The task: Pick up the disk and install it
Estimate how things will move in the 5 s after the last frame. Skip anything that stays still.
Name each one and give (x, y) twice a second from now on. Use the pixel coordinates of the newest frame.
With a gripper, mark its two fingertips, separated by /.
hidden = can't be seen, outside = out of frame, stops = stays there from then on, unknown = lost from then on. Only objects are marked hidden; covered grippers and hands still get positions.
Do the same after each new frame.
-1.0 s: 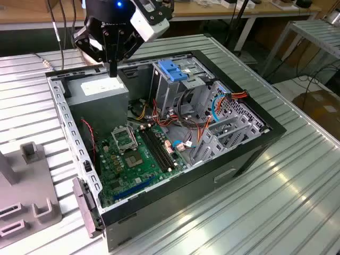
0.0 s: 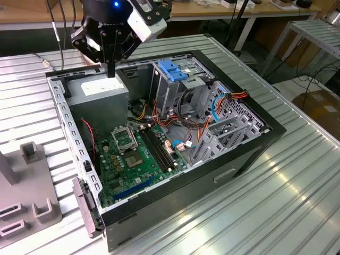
gripper: (112, 76)/(112, 76) (112, 76)/(111, 76) (111, 77)/(110, 77) (109, 77)/(109, 77) (107, 77)/(107, 77) (105, 77)/(105, 77) (102, 78)/(102, 78) (100, 78)/(100, 78) (97, 79)/(97, 79) (95, 79)/(95, 79) (93, 80)/(93, 80)

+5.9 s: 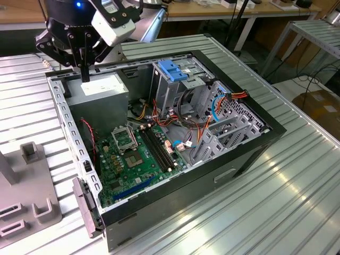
gripper: (88, 81)/(88, 81) (84, 81)/(84, 82) (80, 82)/(80, 82) (75, 83)/(75, 83) (68, 84)/(68, 84) (61, 85)/(61, 85) (55, 86)/(55, 86) (48, 88)/(48, 88) (42, 89)/(42, 89) (36, 90)/(36, 90) (29, 91)/(29, 91)

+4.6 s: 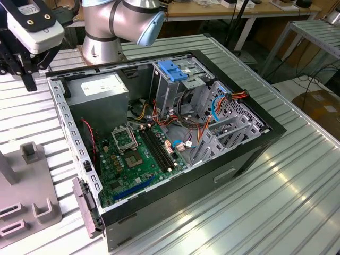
gripper: (35, 90)/(35, 90) (28, 91)/(28, 91) (21, 93)/(21, 93) (12, 93)/(12, 93) (3, 94)/(3, 94) outside outside outside outside outside outside

